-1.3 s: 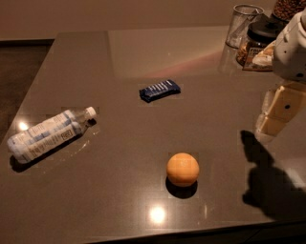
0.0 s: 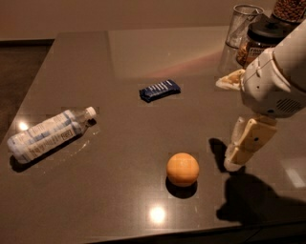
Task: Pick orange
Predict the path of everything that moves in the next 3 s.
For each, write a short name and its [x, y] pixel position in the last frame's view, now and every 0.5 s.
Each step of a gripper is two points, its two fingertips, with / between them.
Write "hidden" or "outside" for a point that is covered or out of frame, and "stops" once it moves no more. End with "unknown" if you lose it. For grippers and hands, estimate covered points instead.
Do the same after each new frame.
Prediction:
orange: [183, 170] [183, 170] [183, 170] [182, 169] [181, 167] [185, 144] [187, 115]
robot gripper: [217, 84]/[229, 168] [193, 105]/[213, 190] [180, 121]/[201, 197] [174, 140]/[190, 192] [172, 149]/[183, 184] [176, 127]/[186, 159] [180, 98]/[188, 130]

